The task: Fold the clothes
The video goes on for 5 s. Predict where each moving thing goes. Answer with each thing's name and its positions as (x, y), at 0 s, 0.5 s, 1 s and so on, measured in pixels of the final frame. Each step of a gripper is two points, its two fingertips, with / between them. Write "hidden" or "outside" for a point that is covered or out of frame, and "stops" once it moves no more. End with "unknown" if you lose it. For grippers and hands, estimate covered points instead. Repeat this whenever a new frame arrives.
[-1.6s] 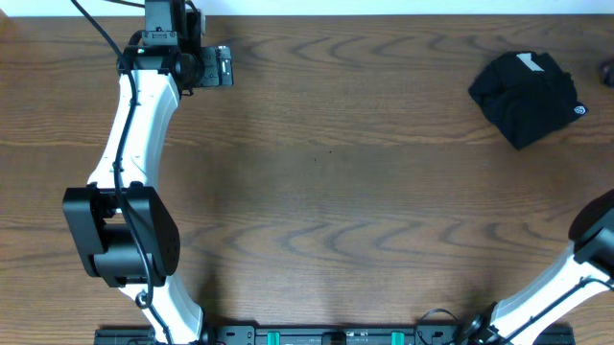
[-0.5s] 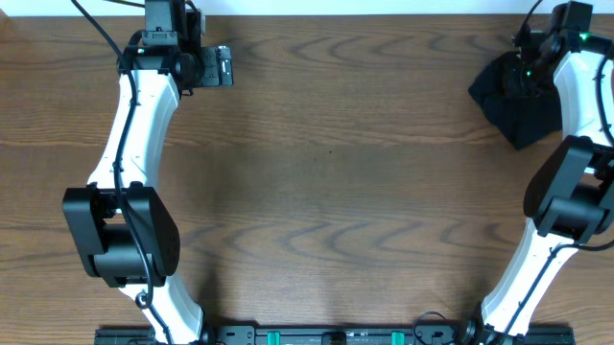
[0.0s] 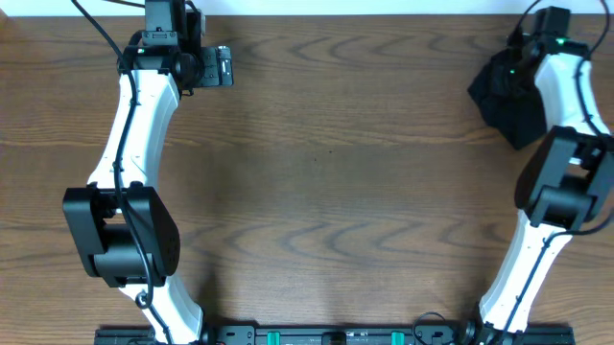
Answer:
black folded garment: (525, 97) (516, 91) (511, 87) stops
robot's right gripper: (496, 86)/(496, 86) (480, 65)/(483, 65) (469, 55)/(495, 59) (465, 15)/(517, 22) (454, 33)/(504, 41) (460, 17)/(513, 19) (457, 100)/(512, 96) (456, 174)/(510, 172) (457, 188)/(511, 188) stops

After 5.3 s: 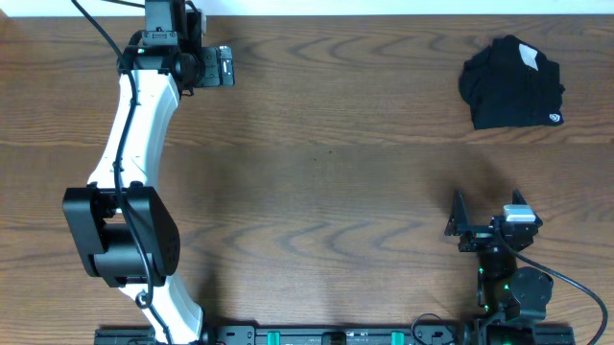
robot's left gripper: (183, 68)/(228, 67) (182, 72)/(227, 72) (141, 55)/(201, 62) (140, 149)/(197, 148) (147, 180)/(203, 178) (149, 184)/(204, 182) (150, 186)/(205, 184) (160, 194)/(211, 192) stops

